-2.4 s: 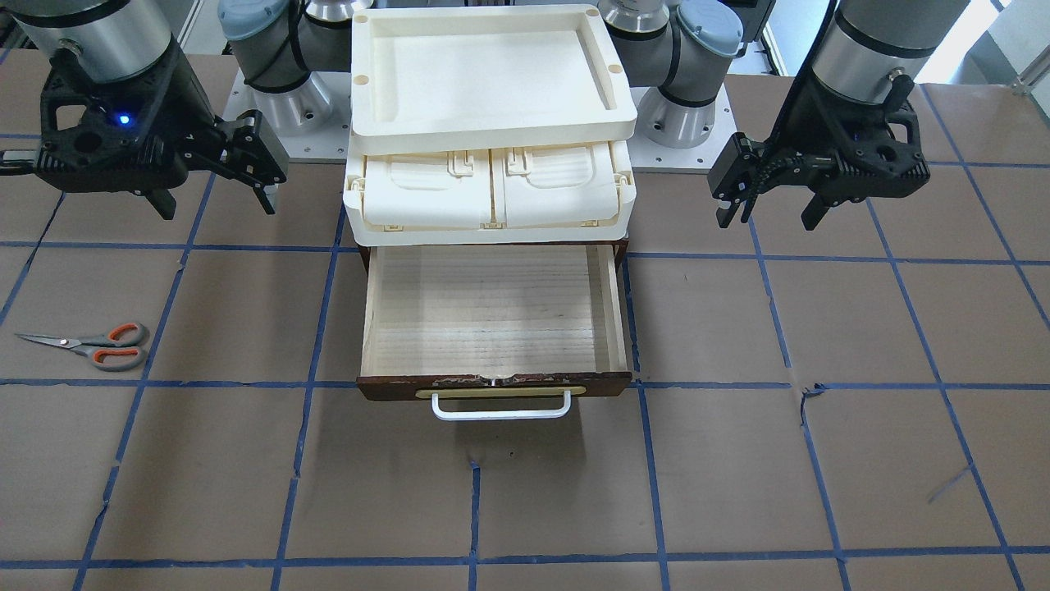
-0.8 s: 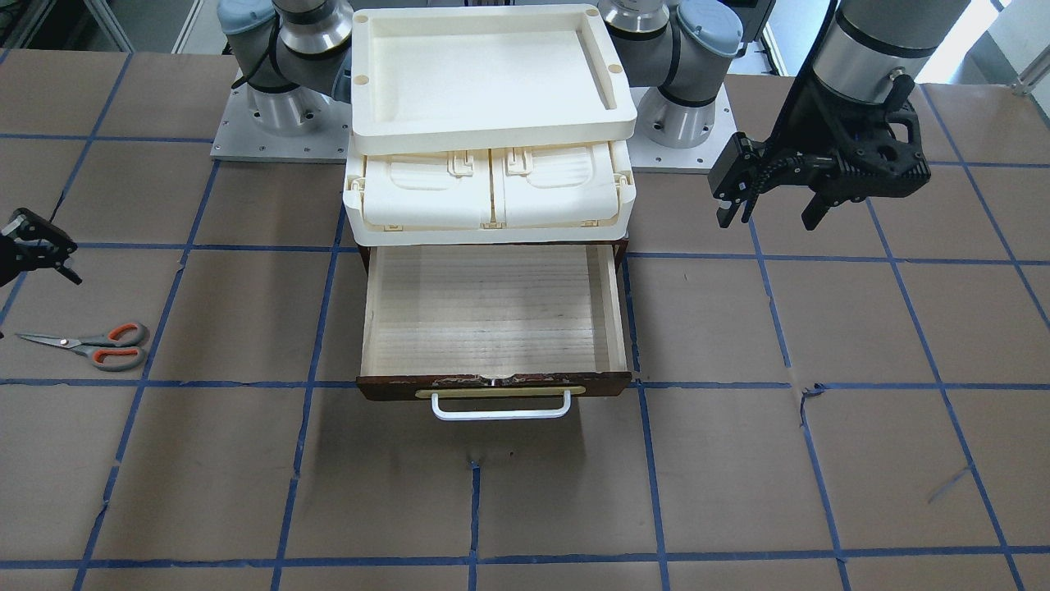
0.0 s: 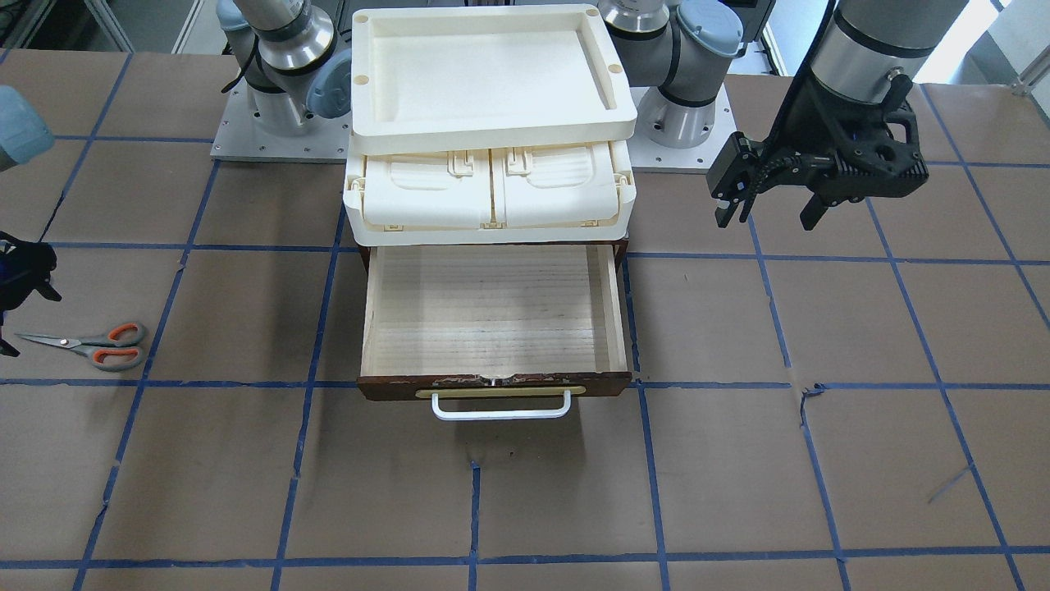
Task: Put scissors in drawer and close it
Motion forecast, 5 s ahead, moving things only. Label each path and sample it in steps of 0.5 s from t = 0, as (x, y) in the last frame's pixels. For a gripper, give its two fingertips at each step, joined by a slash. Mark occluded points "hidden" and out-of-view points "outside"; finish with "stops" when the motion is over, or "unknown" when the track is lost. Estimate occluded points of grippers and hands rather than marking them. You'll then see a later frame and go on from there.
orange and grey scissors: (90, 345) (90, 345) (90, 345) (90, 345) (84, 348) (112, 350) (246, 345) (381, 340) (445, 335) (486, 331) (505, 327)
robot's right gripper: (61, 307)/(24, 357) (75, 321)/(42, 372) (87, 324)/(63, 372) (88, 328)/(70, 368) (78, 344)/(70, 361) (62, 355)/(51, 375) (181, 345)/(174, 368) (375, 328)/(372, 350) (482, 334)/(481, 354) (498, 326)/(497, 345) (497, 317)/(496, 336)

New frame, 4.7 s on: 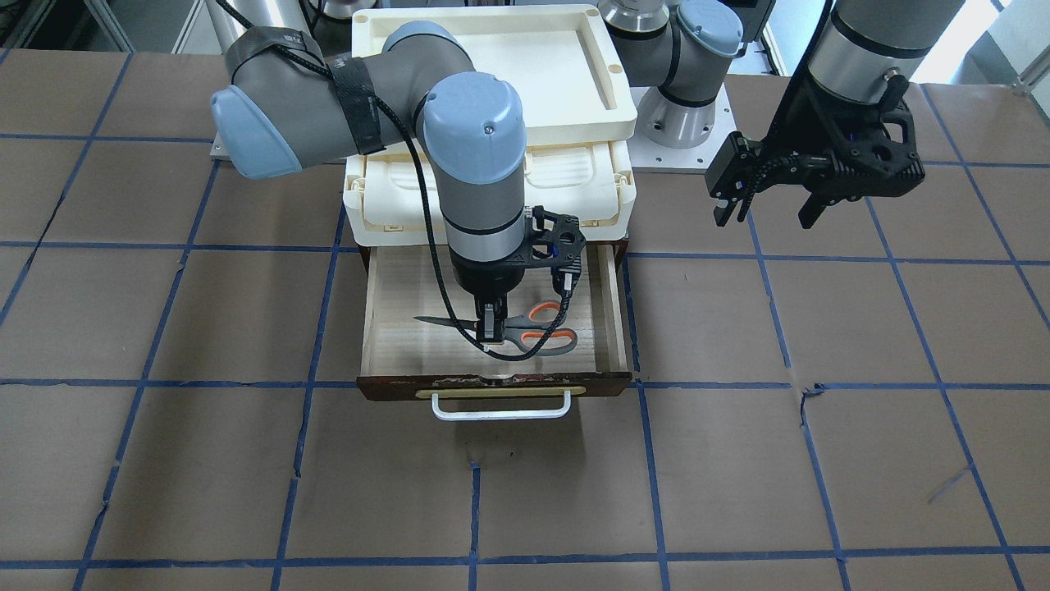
wooden drawer with white handle: (494, 322) (494, 322) (494, 322) (494, 322) (494, 322) (494, 322) (494, 322) (494, 322) (494, 320) (495, 309) (495, 299)
robot's left gripper: (796, 224)/(719, 221) (820, 224)/(740, 223) (834, 267)/(758, 263) (794, 383)/(727, 379) (771, 437)/(708, 433) (719, 447)/(659, 442) (678, 433)/(620, 427) (656, 415)/(598, 410) (649, 395)/(592, 391) (647, 373)/(591, 370) (642, 351)/(587, 349)
robot's right gripper: (497, 321)/(496, 341) (497, 315)/(496, 334) (495, 315)/(495, 334) (496, 316)/(496, 335) (498, 297)/(496, 348) (484, 293)/(470, 355) (368, 255)/(305, 314) (257, 211)/(161, 235) (261, 185)/(166, 188) (261, 176)/(170, 179) (264, 165)/(175, 169)

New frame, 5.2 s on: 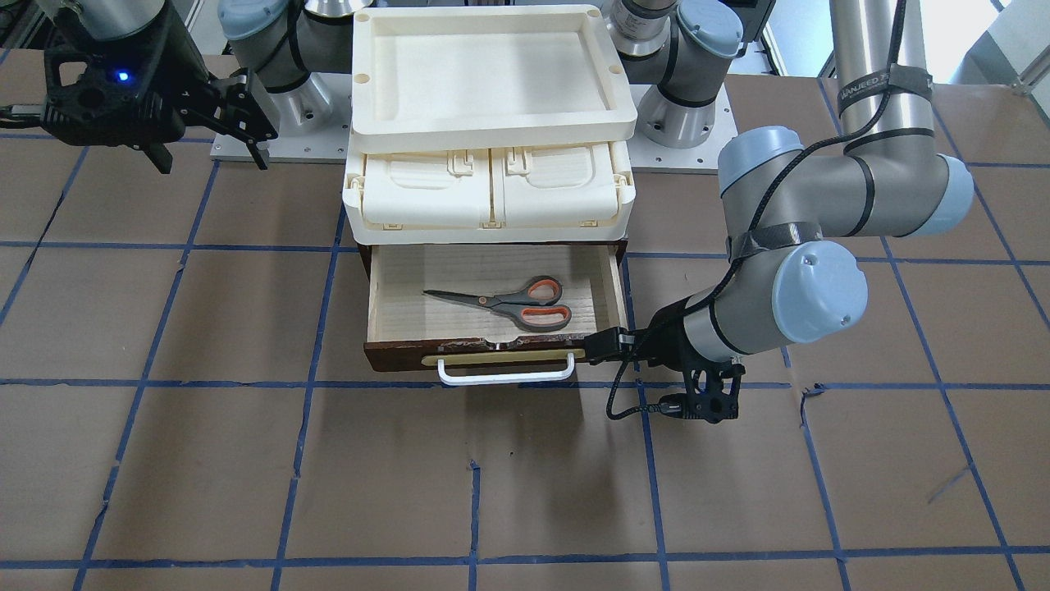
orange and grey scissors: (507, 304) (507, 274) hidden hidden hidden hidden hidden hidden hidden hidden hidden
wooden drawer with white handle: (495, 295) (495, 268) (495, 257) (494, 248) (494, 239) stops
robot's left gripper: (641, 340)/(586, 338) (642, 316)/(587, 314) (645, 303)/(590, 301) (643, 283)/(588, 288) (641, 254)/(587, 266) (640, 237)/(587, 252) (650, 278)/(595, 290) (733, 306)/(666, 314) (776, 225)/(704, 235) (792, 200)/(718, 209) (773, 210)/(700, 214)
robot's right gripper: (265, 164)/(176, 168) (263, 166)/(173, 170) (268, 180)/(179, 185) (270, 183)/(181, 188) stops

